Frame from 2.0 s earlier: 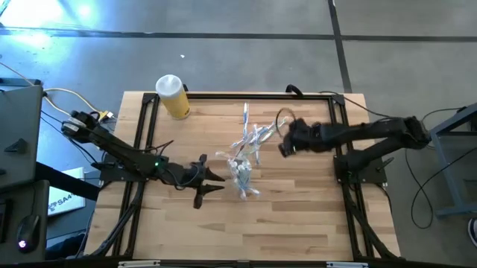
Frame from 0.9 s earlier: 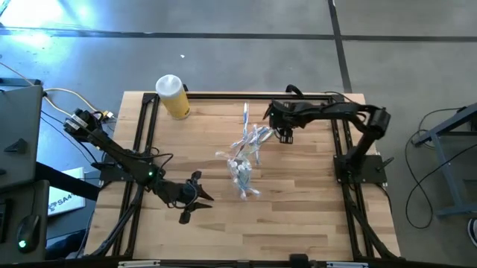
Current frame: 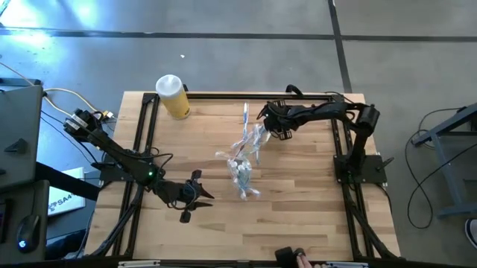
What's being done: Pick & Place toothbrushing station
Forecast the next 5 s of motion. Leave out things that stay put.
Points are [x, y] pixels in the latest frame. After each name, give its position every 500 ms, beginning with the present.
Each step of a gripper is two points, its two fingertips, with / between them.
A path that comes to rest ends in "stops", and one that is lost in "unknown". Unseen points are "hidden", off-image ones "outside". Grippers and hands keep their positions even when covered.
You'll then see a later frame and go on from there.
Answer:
wrapped green toothbrush: [265, 133] [264, 133] [262, 133] [260, 130] [266, 130] [283, 138] [287, 144] [285, 142] [277, 146] [272, 137] [263, 139]
wrapped purple toothbrush: [248, 138] [247, 137] [247, 136] [250, 128] [251, 123] stops
robot's left gripper: [214, 199]/[213, 205] [214, 199]/[213, 205] [214, 199]/[213, 205] [215, 196]/[214, 202] [216, 194]/[215, 201] [220, 194]/[219, 201] [218, 204]/[216, 211] [223, 195]/[221, 203] [223, 195]/[222, 203] [222, 187]/[222, 195] [209, 168]/[210, 177]
robot's right gripper: [279, 122]/[278, 114] [276, 125]/[275, 117] [276, 126]/[272, 119] [276, 125]/[276, 124] [283, 126]/[283, 126] [300, 134]/[300, 134] [296, 142]/[296, 142] [293, 133]/[293, 133] [283, 140]/[283, 140] [277, 131]/[277, 131] [269, 132]/[269, 132]

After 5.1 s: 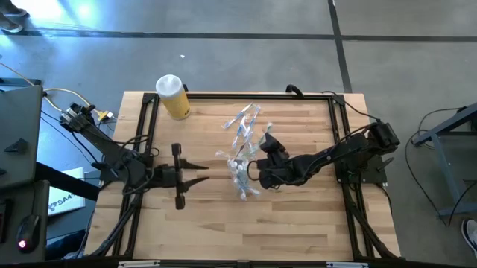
wrapped green toothbrush: [262, 140] [247, 138] [240, 136] [240, 137] [239, 143] [240, 145] [240, 145] stops
robot's left gripper: [209, 169]/[210, 177] [210, 170]/[210, 178] [210, 170]/[210, 178] [210, 170]/[210, 178] [210, 170]/[210, 177] [209, 164]/[210, 172] [208, 162]/[210, 170] [208, 162]/[210, 170] [208, 162]/[210, 170] [212, 142]/[215, 150] [223, 82]/[225, 87]
robot's right gripper: [267, 133]/[267, 133] [252, 132]/[252, 132] [241, 131]/[241, 131] [242, 132]/[242, 132] [242, 141]/[242, 141] [241, 147]/[241, 147] [241, 150]/[241, 150] [248, 147]/[245, 144] [252, 149]/[251, 146] [285, 126]/[289, 121] [284, 146]/[287, 139]

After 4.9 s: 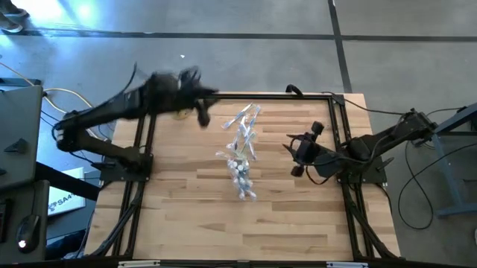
robot's left gripper: [219, 92]/[222, 97] [244, 89]/[246, 91] [248, 100]/[251, 103] [250, 111]/[253, 114] [253, 121]/[255, 124] [252, 117]/[256, 124] [247, 115]/[253, 121] [244, 117]/[250, 123] [244, 121]/[250, 127] stops
robot's right gripper: [283, 143]/[286, 136] [291, 146]/[294, 139] [295, 145]/[299, 138] stops

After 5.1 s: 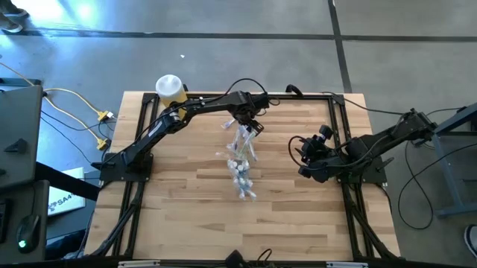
wrapped purple toothbrush: [251, 124] [251, 124] [252, 127] [253, 130] [255, 129] [262, 129] [270, 114] [260, 98] [230, 113] [220, 152] [209, 179]
wrapped blue-violet toothbrush: [250, 143] [250, 144] [252, 147] [253, 150] [254, 150] [255, 150] [261, 147] [275, 150] stops
robot's left gripper: [243, 121]/[250, 127] [243, 122]/[249, 128] [244, 124]/[250, 130] [246, 128]/[251, 134] [246, 129]/[249, 132] [250, 134]/[250, 134] [264, 119]/[264, 119] [255, 105]/[255, 105] [219, 119]/[220, 119] [214, 154]/[214, 155] [211, 185]/[211, 185]
robot's right gripper: [296, 147]/[300, 140] [296, 147]/[300, 140] [296, 147]/[300, 140] [296, 148]/[300, 141] [296, 149]/[299, 142] [296, 149]/[299, 143] [296, 149]/[300, 142] [296, 153]/[300, 146] [297, 158]/[300, 150] [295, 163]/[298, 155] [293, 155]/[297, 148]

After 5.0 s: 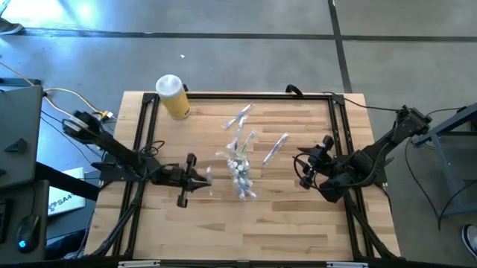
wrapped purple toothbrush: [209, 179] [230, 180] [235, 180] stops
robot's left gripper: [211, 185]/[211, 185] [231, 184]/[231, 185] [236, 180]/[236, 180] [235, 187]/[234, 188] [234, 188]/[233, 191] [235, 186]/[233, 193] [234, 187]/[232, 194] [234, 187]/[232, 193] [233, 190]/[231, 196] stops
robot's right gripper: [293, 155]/[297, 148] [289, 155]/[293, 148] [285, 161]/[289, 153] [283, 161]/[286, 153] [281, 159]/[285, 152] [281, 157]/[284, 150] [281, 158]/[284, 151] [281, 161]/[284, 154] [282, 163]/[284, 156] [281, 161]/[282, 154] [279, 159]/[280, 151]

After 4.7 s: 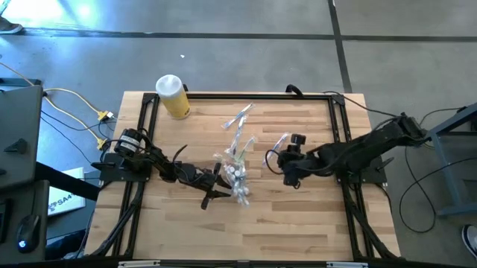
wrapped blue-violet toothbrush: [275, 150] [275, 150] [275, 150] [275, 150] [277, 148] [280, 150] hidden [287, 211] [283, 214] [279, 220] [276, 220]
robot's left gripper: [233, 192]/[231, 197] [233, 190]/[231, 198] [232, 187]/[229, 198] [227, 189]/[223, 199] [226, 191]/[221, 202] [226, 191]/[221, 202] [222, 195]/[217, 206] [228, 204]/[225, 216] [253, 215]/[249, 219] [269, 230]/[263, 224] [280, 227]/[274, 219]
robot's right gripper: [280, 159]/[281, 152] [279, 160]/[279, 153] [274, 160]/[273, 153] [274, 157]/[273, 151] [272, 158]/[271, 153] [273, 153]/[273, 153] [284, 155]/[284, 154] [277, 199]/[277, 198] [282, 213]/[282, 212] [276, 220]/[276, 219] [273, 218]/[273, 217]

